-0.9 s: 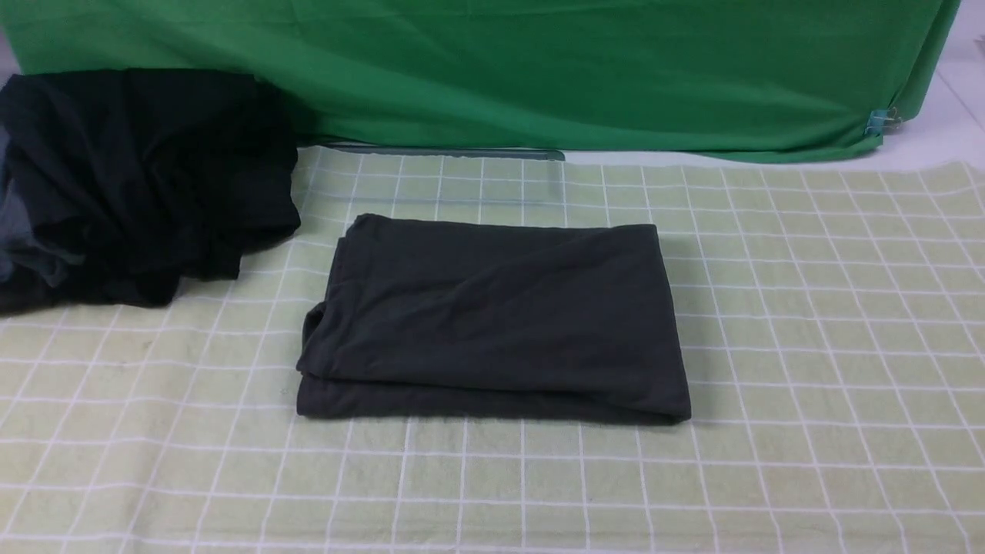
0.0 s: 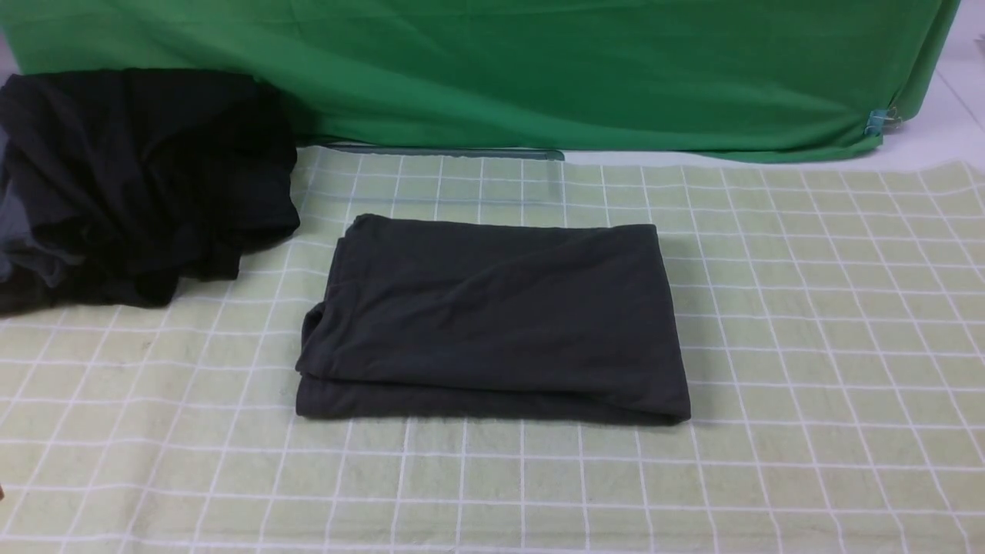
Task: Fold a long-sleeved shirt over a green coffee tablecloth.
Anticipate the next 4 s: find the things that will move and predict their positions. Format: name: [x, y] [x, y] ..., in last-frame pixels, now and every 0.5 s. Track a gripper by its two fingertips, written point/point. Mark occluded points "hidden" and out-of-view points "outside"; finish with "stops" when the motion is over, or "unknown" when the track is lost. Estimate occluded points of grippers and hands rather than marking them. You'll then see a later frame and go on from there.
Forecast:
robot's left gripper: outside outside outside/[1, 505] stops

